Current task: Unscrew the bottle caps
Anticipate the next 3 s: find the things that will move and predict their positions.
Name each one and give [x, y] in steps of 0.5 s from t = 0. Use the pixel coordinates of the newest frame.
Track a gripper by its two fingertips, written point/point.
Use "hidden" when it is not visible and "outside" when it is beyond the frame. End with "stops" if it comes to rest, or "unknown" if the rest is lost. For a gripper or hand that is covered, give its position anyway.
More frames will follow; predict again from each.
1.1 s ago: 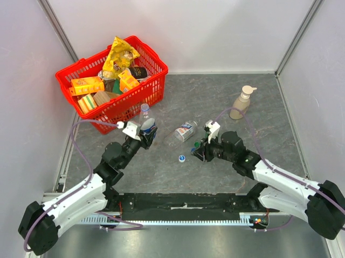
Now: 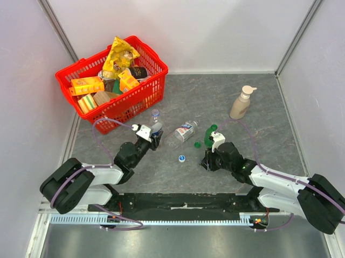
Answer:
robot's left gripper: [158, 127]/[163, 130] [158, 131]/[163, 133] [154, 130]/[163, 135] [149, 130]/[161, 136] [147, 127]/[159, 133] [146, 123]/[160, 131] [143, 118]/[158, 125]
robot's right gripper: [200, 163]/[204, 161] [197, 163]/[208, 159] [197, 163]/[208, 159] [197, 163]/[208, 159] [197, 163]/[209, 159] [195, 163]/[208, 157] [190, 155]/[200, 145]

